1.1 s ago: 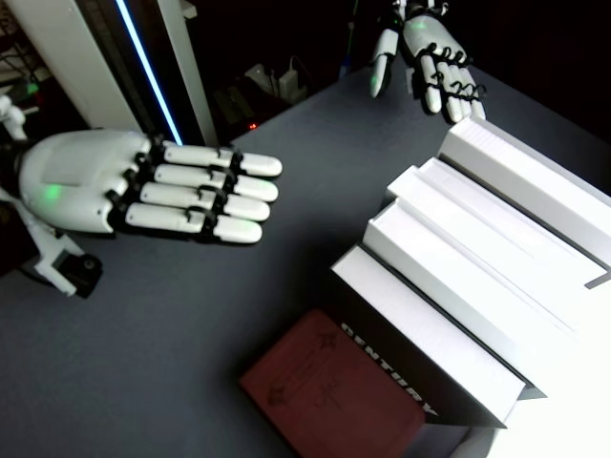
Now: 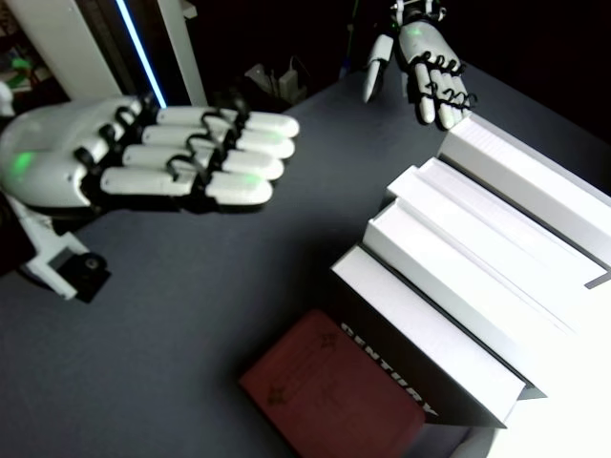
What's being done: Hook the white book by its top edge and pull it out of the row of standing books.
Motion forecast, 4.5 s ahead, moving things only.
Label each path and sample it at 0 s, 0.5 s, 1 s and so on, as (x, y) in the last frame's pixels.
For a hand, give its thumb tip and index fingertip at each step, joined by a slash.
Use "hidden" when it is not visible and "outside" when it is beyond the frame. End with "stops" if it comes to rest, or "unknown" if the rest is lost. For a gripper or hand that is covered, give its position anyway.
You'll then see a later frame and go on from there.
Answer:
white book with dark cover patch: (444, 315) (444, 315) (444, 315) (444, 316) (442, 306) (424, 283) (387, 254) (358, 240) (343, 245) (336, 250)
left robot hand: (181, 138)/(297, 126) (251, 160)/(379, 163) (294, 187)/(419, 203) (301, 197)/(418, 217) (287, 181)/(401, 201) (249, 158)/(345, 172) (221, 140)/(289, 153) (207, 130)/(259, 154) (195, 141)/(242, 166) (188, 151)/(233, 175)
right robot hand: (367, 100)/(428, 121) (368, 102)/(432, 120) (370, 103)/(434, 123) (371, 104)/(436, 122) (373, 102)/(440, 120) (373, 97)/(442, 118) (375, 96)/(444, 118) stops

